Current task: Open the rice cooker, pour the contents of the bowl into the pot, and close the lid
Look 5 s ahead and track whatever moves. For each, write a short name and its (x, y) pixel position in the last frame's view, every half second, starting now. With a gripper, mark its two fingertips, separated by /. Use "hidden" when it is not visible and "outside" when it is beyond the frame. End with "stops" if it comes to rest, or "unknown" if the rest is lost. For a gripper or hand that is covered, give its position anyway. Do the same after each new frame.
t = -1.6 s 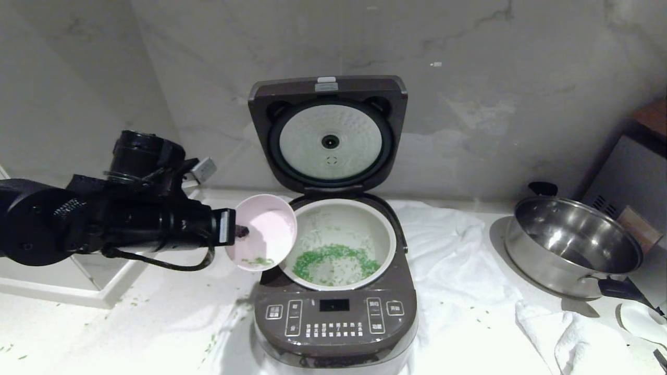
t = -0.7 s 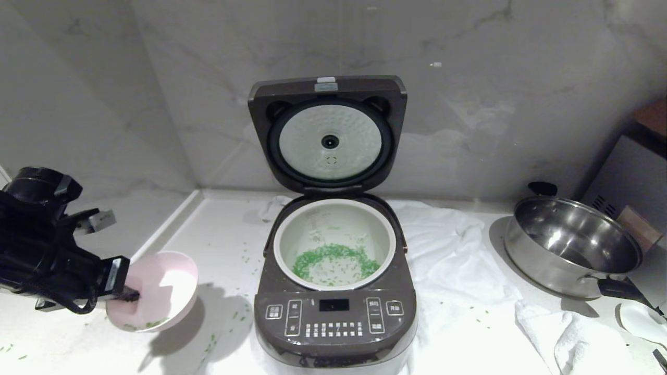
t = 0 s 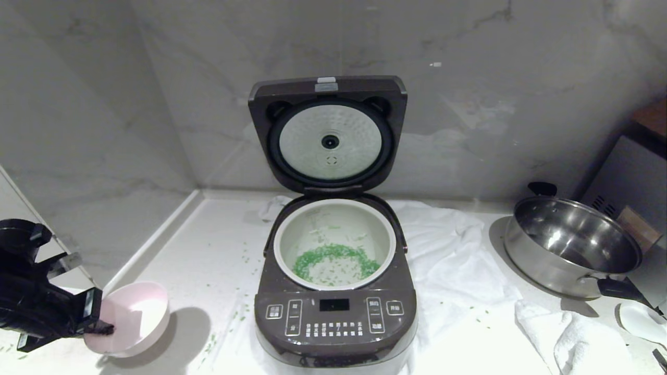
pink bowl: (127, 319) (113, 332) (100, 345) (93, 342) (95, 342) stops
robot's left gripper: (107, 332)/(109, 331) (87, 364)/(90, 362) (76, 365)/(78, 363) (72, 358)/(75, 357) (68, 356)/(78, 351) (50, 363)/(90, 341) (33, 355)/(88, 327) (26, 339)/(86, 310) (33, 313)/(97, 288) (50, 303)/(116, 285) (86, 284)/(148, 276)

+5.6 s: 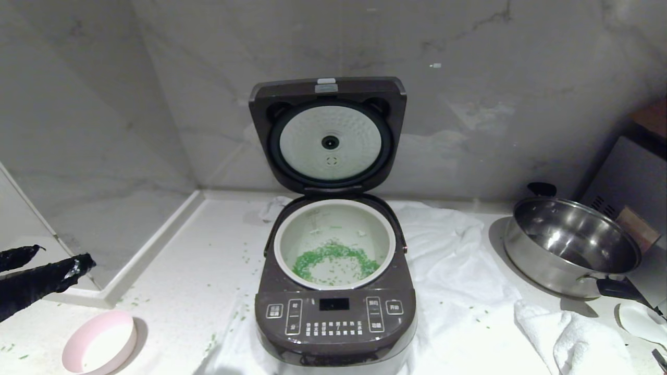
robot's left gripper: (34, 248)/(90, 258) outside/(11, 293) outside outside outside outside stops

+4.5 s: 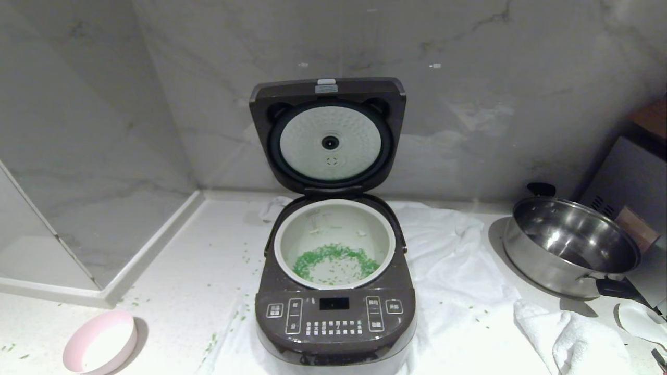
robot's right gripper: outside outside outside outside outside (526, 14)/(526, 16) (474, 58)/(474, 59) (446, 74)/(446, 75) (431, 83)/(431, 84) (414, 97)/(414, 98) (400, 103)/(400, 104)

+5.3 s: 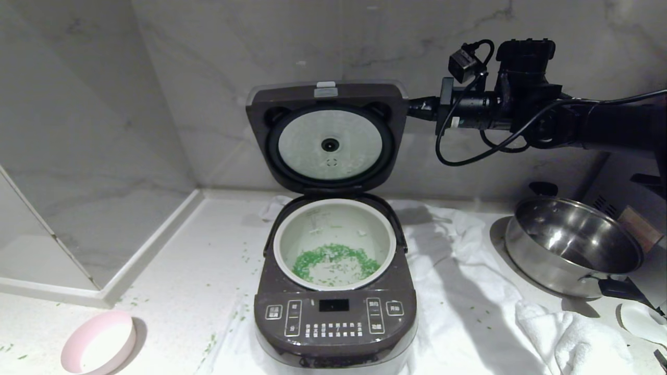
brown rice cooker lid: (328, 136) (327, 148) (330, 182) (332, 216) (333, 232) (334, 239) stops
robot's right gripper: (393, 106)/(393, 106) (383, 117)/(383, 117) (375, 156)/(375, 157) (385, 205)/(385, 206) (381, 247)/(381, 247) (386, 269)/(386, 269) (386, 275)/(386, 276) (387, 257)/(388, 258) (392, 249)/(393, 249) (404, 269)/(404, 269) (402, 296)/(403, 296)

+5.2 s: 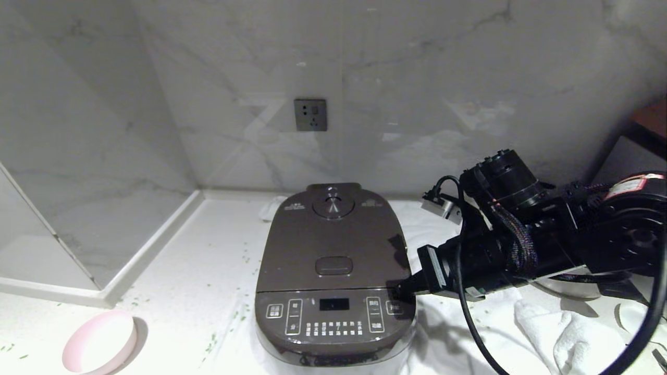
robot's right gripper: (395, 295)/(396, 295) (379, 293)/(380, 293) (374, 301)/(374, 301) (382, 302)/(383, 302) (387, 304)/(388, 304) (391, 311)/(392, 311) (395, 314)/(396, 314) (409, 261)/(410, 261) (512, 190)/(512, 190) outside outside

